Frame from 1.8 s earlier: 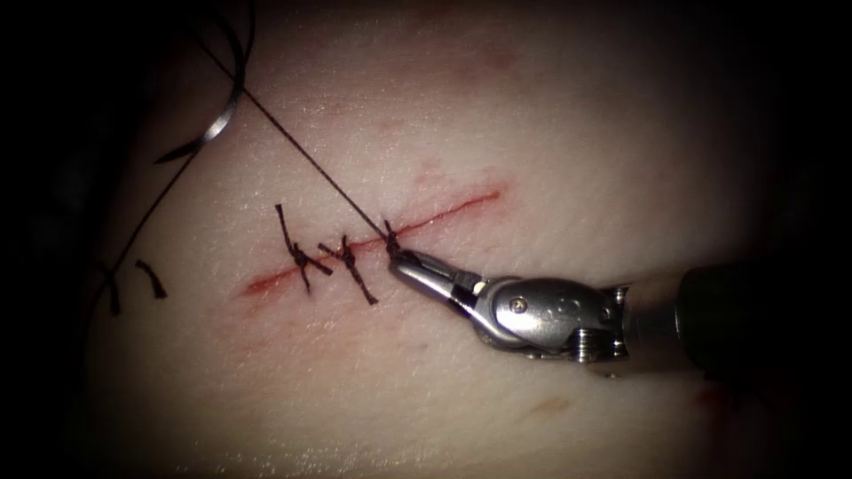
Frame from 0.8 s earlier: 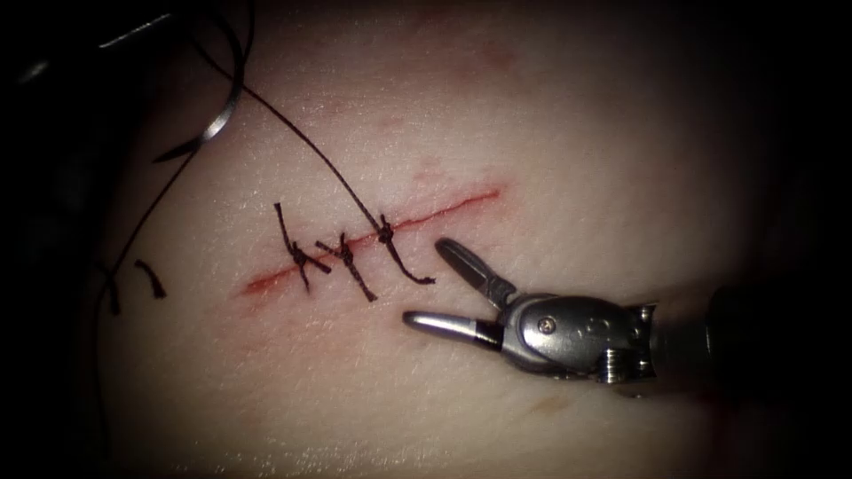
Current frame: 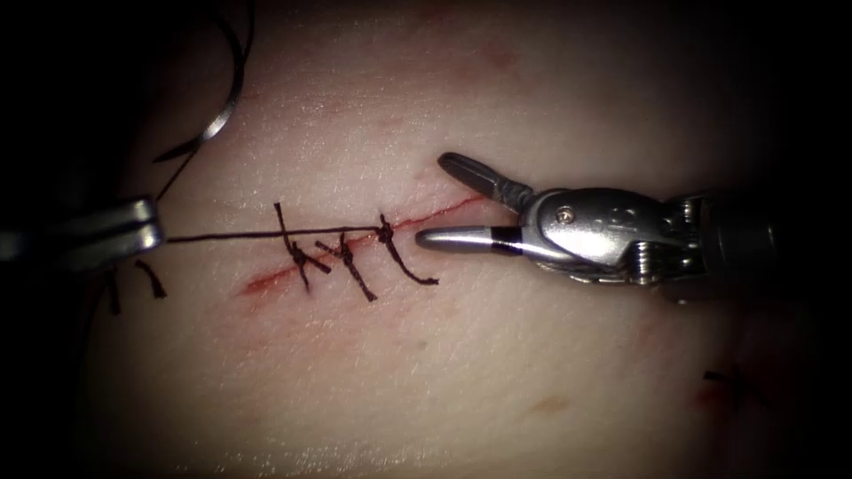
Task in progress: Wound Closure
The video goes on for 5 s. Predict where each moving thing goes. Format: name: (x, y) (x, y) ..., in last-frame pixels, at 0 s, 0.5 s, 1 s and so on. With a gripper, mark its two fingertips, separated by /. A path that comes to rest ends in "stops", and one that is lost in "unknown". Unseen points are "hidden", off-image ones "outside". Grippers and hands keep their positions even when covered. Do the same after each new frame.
long black suture thread: (186, 213) (186, 216) (182, 224) (177, 232) (173, 239) (154, 248) (136, 257) (117, 266) stops
left gripper: (154, 212)/(161, 236) (174, 210)/(181, 237) (170, 239)/(176, 266) (166, 268)/(171, 294) (161, 297)/(166, 323) (305, 354)/(316, 375) (450, 412)/(466, 427) (594, 470)/(615, 477) (490, 380)/(508, 443) (442, 313)/(450, 370) (436, 269)/(450, 328)
right gripper: (441, 158)/(417, 238) (351, 174)/(335, 254) (348, 178)/(335, 260) (344, 182)/(334, 267) (341, 186)/(333, 273) (426, 179)/(417, 263) (510, 172)/(501, 253) (595, 165)/(584, 243) (619, 165)/(607, 243) (607, 168)/(595, 245) (591, 176)/(580, 252)

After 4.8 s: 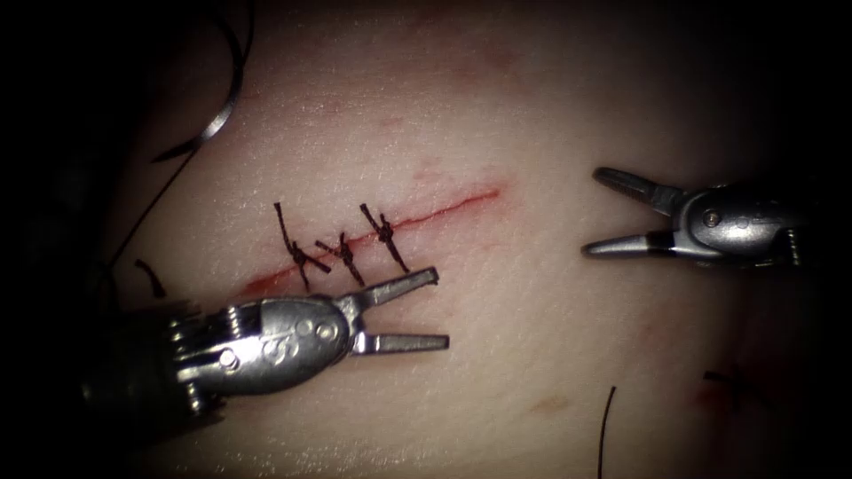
short black suture tail: (417, 275) (417, 275) (405, 282) (369, 283) (375, 289) (373, 285) (377, 290) (377, 294) (351, 315) (318, 348) (286, 402)
left gripper: (435, 274)/(449, 342) (438, 261)/(451, 307) (426, 273)/(431, 286) (378, 275)/(382, 290) (385, 282)/(387, 297) (380, 278)/(383, 293) (384, 285)/(387, 301) (387, 290)/(390, 306) (359, 312)/(362, 328) (324, 346)/(326, 362) (287, 393)/(290, 407)
right gripper: (594, 174)/(583, 250) (587, 178)/(575, 254) (576, 189)/(564, 266) (457, 221)/(455, 305) (402, 205)/(399, 287) (355, 212)/(355, 293) (317, 216)/(319, 297) (301, 223)/(304, 306) (335, 227)/(332, 310) (398, 230)/(388, 314) (539, 236)/(522, 322)

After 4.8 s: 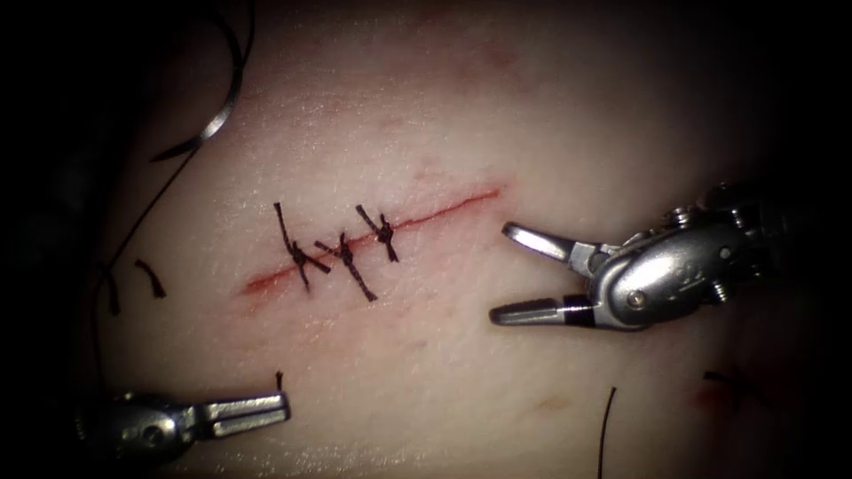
long black suture thread: (117, 266) (115, 263) (130, 253) stops
left gripper: (285, 399)/(288, 414) (290, 385)/(293, 397) (209, 343)/(224, 394) (221, 394)/(229, 424) (196, 357)/(209, 414) (236, 285)/(254, 369) (232, 271)/(250, 349) (218, 246)/(242, 323) (205, 220)/(234, 298) (196, 181)/(225, 243) (192, 141)/(218, 182)
right gripper: (505, 229)/(490, 315) (590, 247)/(571, 331) (590, 247)/(568, 333) (608, 262)/(590, 323) (622, 222)/(598, 310) (568, 212)/(549, 302) (532, 190)/(515, 282) (526, 185)/(510, 277) (520, 180)/(505, 272) (515, 187)/(500, 279) (509, 202)/(494, 295)

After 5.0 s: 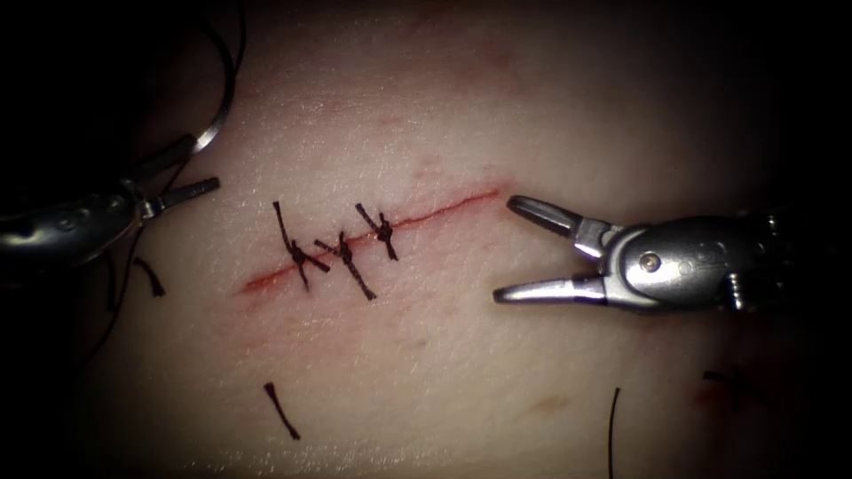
curved suture needle: (208, 114) (207, 113) (215, 112) (269, 141) (324, 171) (372, 200) (387, 213) (391, 217) (395, 221) (382, 232) (407, 246)
long black suture thread: (133, 253) (132, 251) (145, 244) (223, 231) (301, 218) (359, 230) (373, 246) (356, 249) (339, 253) (330, 255) (346, 259)
left gripper: (192, 141)/(218, 182) (190, 128)/(214, 170) (211, 150)/(216, 169) (260, 193)/(267, 213) (309, 237)/(318, 258) (351, 266)/(363, 287) (363, 285)/(375, 305) (361, 281)/(374, 299) (358, 278)/(373, 294) (346, 291)/(361, 306) (314, 262)/(395, 351)
right gripper: (509, 202)/(494, 295) (501, 214)/(487, 309) (495, 219)/(478, 313) (472, 211)/(448, 308) (449, 203)/(417, 303) (426, 191)/(387, 295) (427, 156)/(381, 247) (411, 160)/(366, 232) (394, 164)/(351, 217) (379, 173)/(355, 196) (406, 174)/(382, 197)

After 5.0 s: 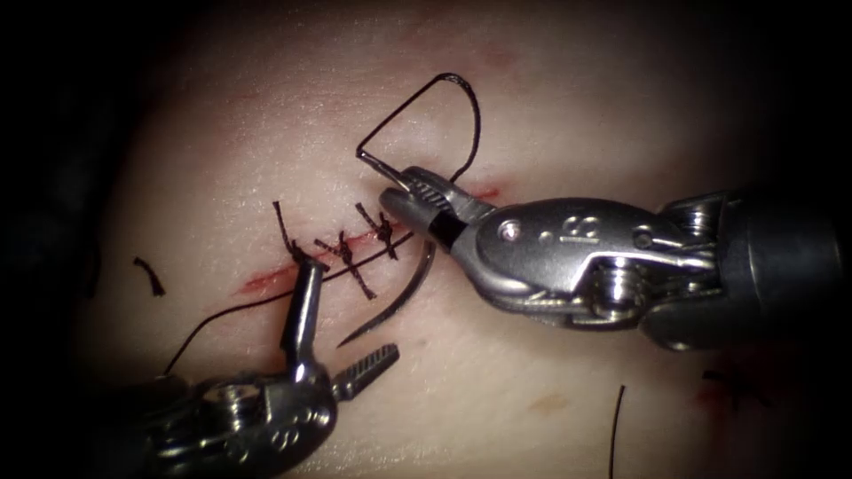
curved suture needle: (407, 246) (435, 261) (447, 271) (446, 293) (442, 317) (437, 332) (431, 348) (429, 355) (431, 353) (433, 348) (452, 331)
long black suture thread: (346, 259) (360, 255) (370, 237) (373, 228) (373, 231) (373, 233) (373, 234) (372, 235) (369, 232) (366, 228) (369, 225)
left gripper: (314, 262)/(395, 351) (353, 300)/(423, 432) (390, 288)/(444, 424) (413, 274)/(451, 380) (427, 288)/(452, 364) (436, 313)/(454, 367) (446, 338)/(456, 370) (453, 355)/(459, 371) (456, 357)/(461, 370) (455, 348)/(462, 364) (433, 318)/(447, 387)
right gripper: (406, 174)/(382, 197) (430, 178)/(416, 205) (442, 179)/(435, 211) (438, 200)/(434, 235) (431, 227)/(428, 266) (427, 238)/(424, 287) (423, 250)/(420, 307) (421, 249)/(413, 329) (419, 233)/(400, 332) (411, 240)/(392, 307) (420, 251)/(411, 287)

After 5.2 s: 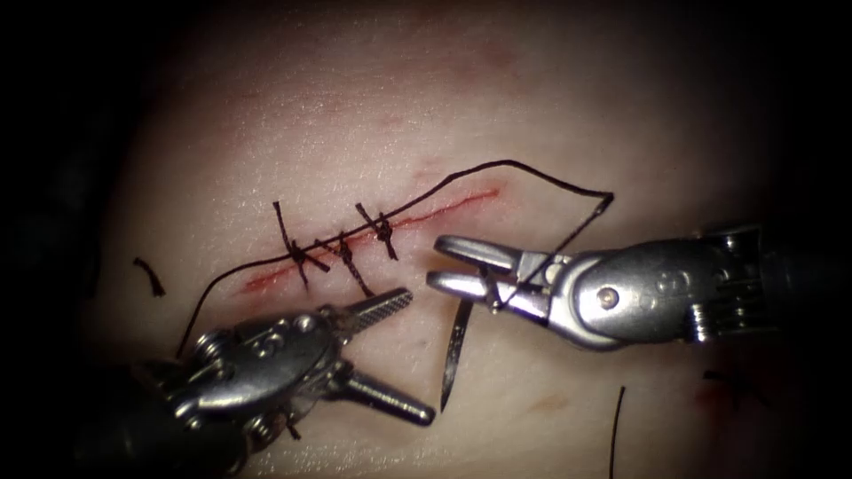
curved suture needle: (467, 321) (483, 225) (442, 152) (434, 158) (422, 161) (421, 177) (421, 184) (419, 234) (429, 239) (432, 236) (435, 232)
long black suture thread: (373, 224) (359, 186) (319, 170) (313, 173) (306, 173) (309, 178) (309, 182) (319, 200) (328, 209) stops
short black suture tail: (281, 410) hidden (281, 410) (281, 410) (281, 410) (281, 410) (281, 410) (284, 414) (285, 424) stops
left gripper: (409, 295)/(431, 418) (438, 331)/(454, 375) (446, 254)/(457, 277) (451, 234)/(459, 249) (443, 245)/(450, 259) (438, 253)/(446, 267) (431, 258)/(439, 273) (414, 270)/(421, 285) (414, 275)/(421, 290) (425, 271)/(432, 286) (437, 266)/(444, 282)
right gripper: (437, 243)/(427, 279) (441, 160)/(438, 193) (394, 96)/(393, 128) (387, 106)/(387, 134) (371, 104)/(371, 133) (373, 121)/(373, 149) (374, 121)/(373, 149) (382, 174)/(382, 194) (394, 190)/(393, 212) (398, 190)/(396, 213) (401, 190)/(399, 214)

